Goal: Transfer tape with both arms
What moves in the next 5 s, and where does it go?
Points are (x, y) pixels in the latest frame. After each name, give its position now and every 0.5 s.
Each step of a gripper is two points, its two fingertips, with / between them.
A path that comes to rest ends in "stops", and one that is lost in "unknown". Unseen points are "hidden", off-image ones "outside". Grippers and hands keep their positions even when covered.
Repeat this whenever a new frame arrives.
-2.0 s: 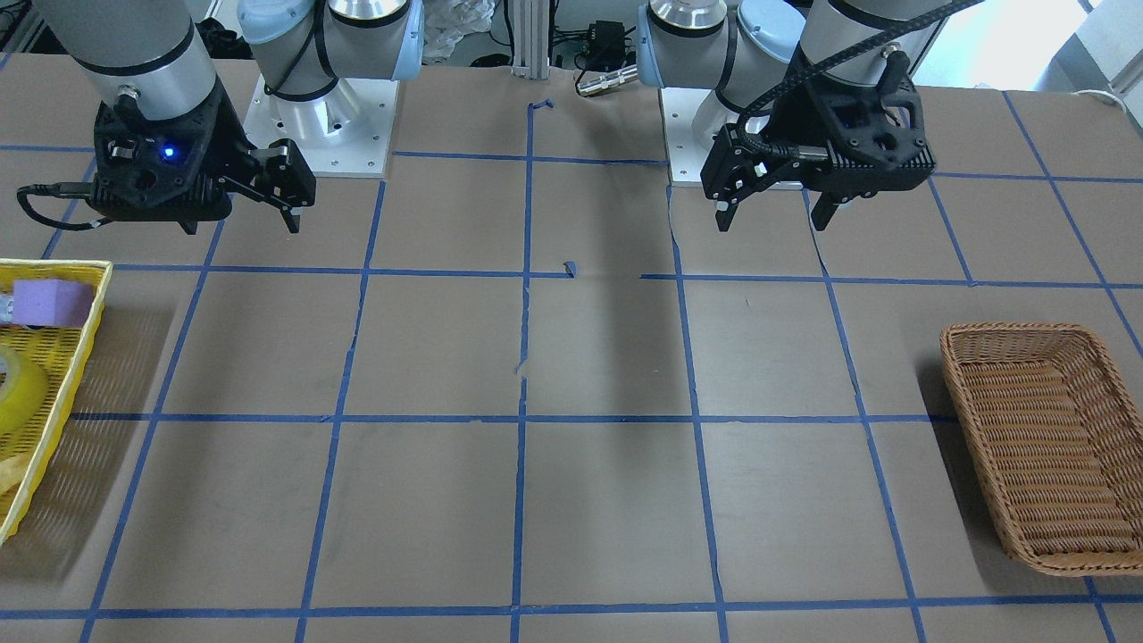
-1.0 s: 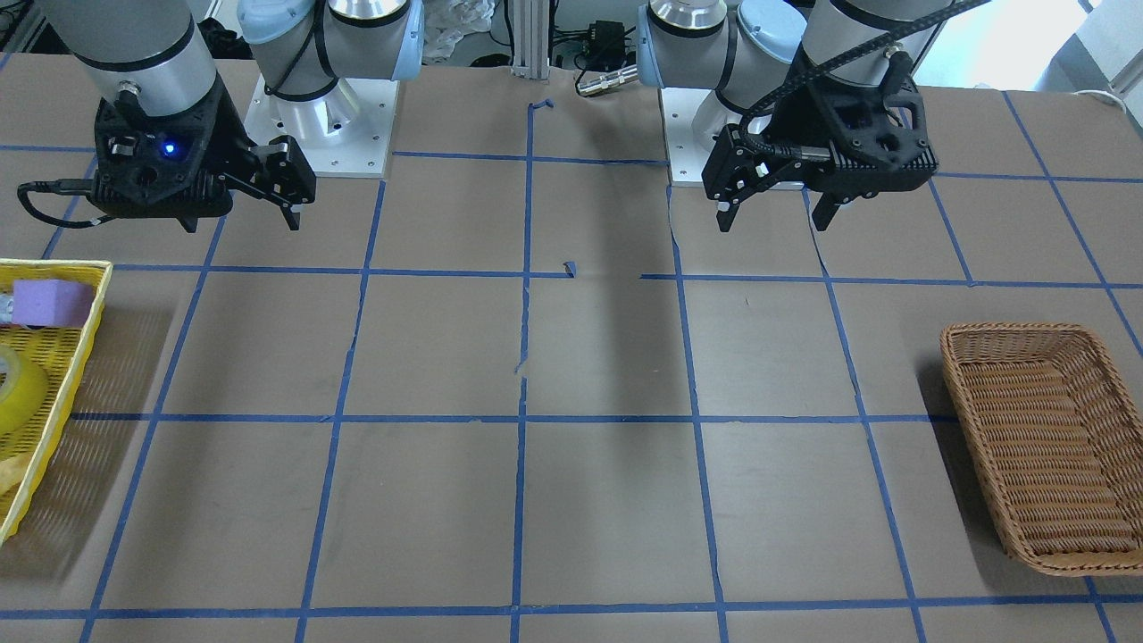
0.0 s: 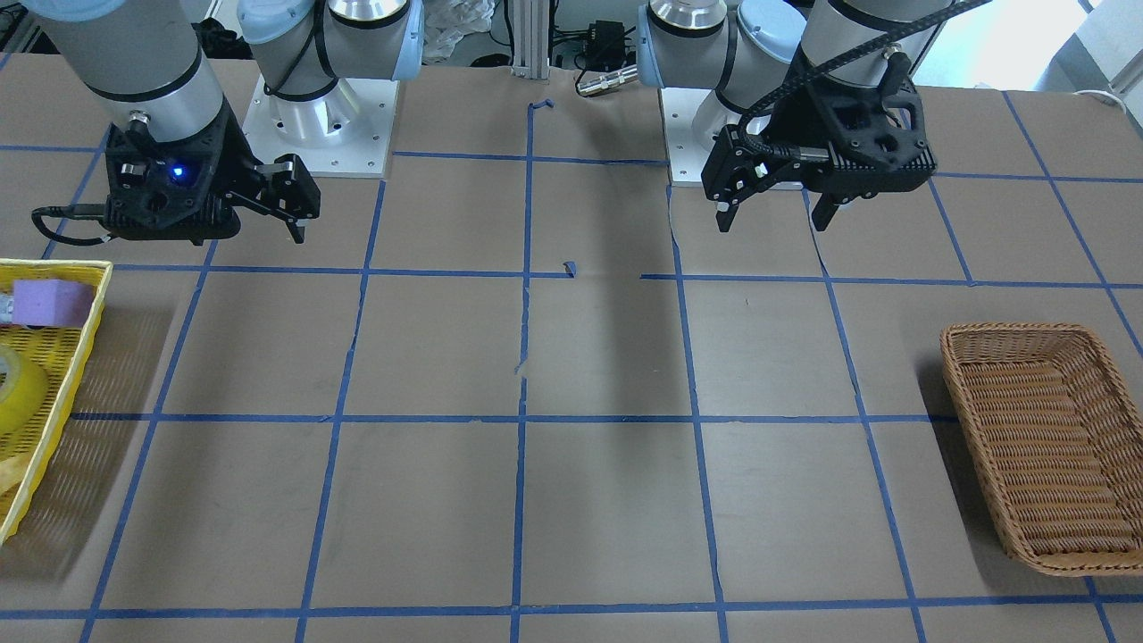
yellow tape roll: (4, 389) (4, 389) (4, 389) (4, 389) (4, 389) (4, 389) (4, 389) (17, 386) (31, 382) (57, 381) (301, 426)
robot's right gripper: (297, 237)/(204, 238) (290, 236)/(195, 237) (269, 249)/(174, 248) (106, 303)/(7, 304) outside outside (31, 403)/outside (2, 395)/outside outside (84, 365)/(63, 363) (366, 421)/(347, 418)

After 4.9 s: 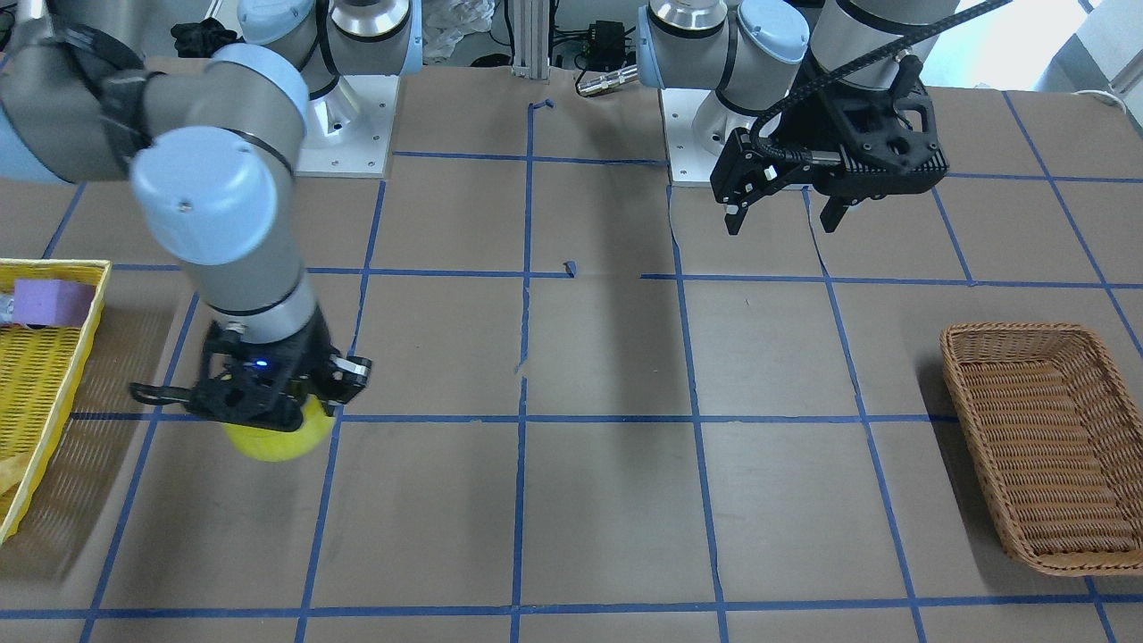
yellow tape roll: (279, 422) (405, 446) (501, 464) (511, 461) (522, 458) (524, 462) (521, 469) (573, 471) (724, 463) (872, 455) (968, 450)
robot's left gripper: (822, 228)/(734, 231) (833, 283)/(746, 289) (796, 359)/(724, 376) (740, 360)/(692, 397) (655, 347)/(621, 392) (576, 392)/(543, 438) (553, 423)/(520, 461) (571, 452)/(558, 459) (706, 467)/(690, 471) (918, 449)/(902, 449) (1086, 411)/(1069, 411)
robot's right gripper: (322, 409)/(303, 406) (491, 469)/(474, 466) (552, 462)/(537, 459) (572, 457)/(547, 452) (533, 450)/(459, 440) (377, 368)/(291, 362) (307, 293)/(216, 289) (304, 285)/(212, 283) (308, 264)/(214, 262) (307, 259)/(211, 257) (309, 250)/(214, 249)

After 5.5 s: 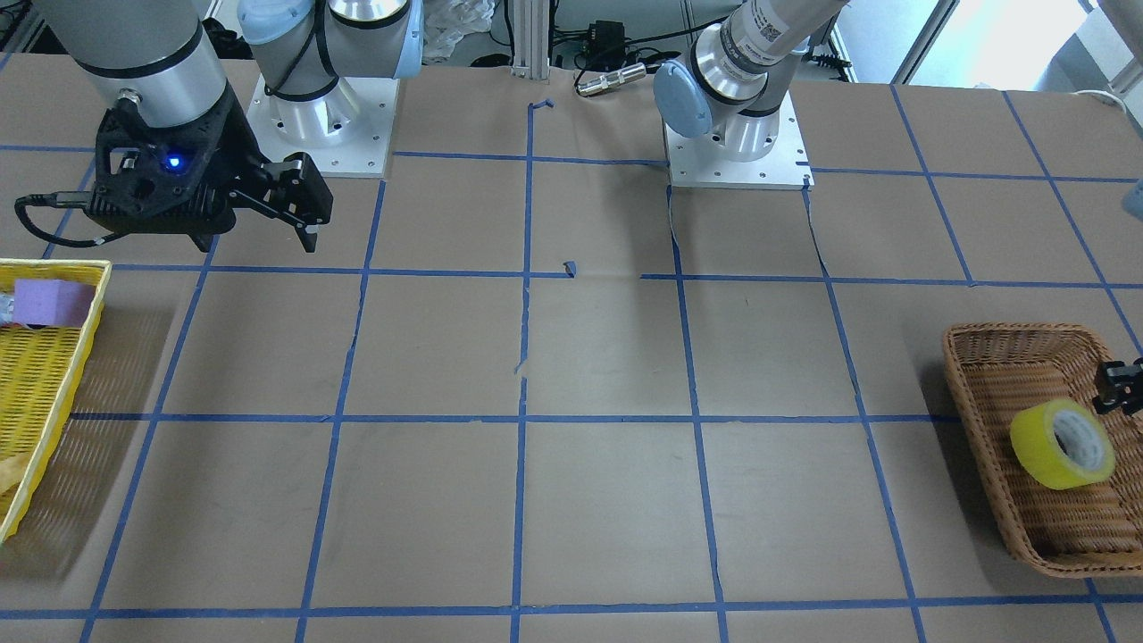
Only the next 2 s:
robot's left gripper: (1122, 407)/(1098, 407) (1112, 357)/(1042, 358) (948, 238)/(864, 251) (829, 201)/(740, 202) (818, 213)/(729, 212)

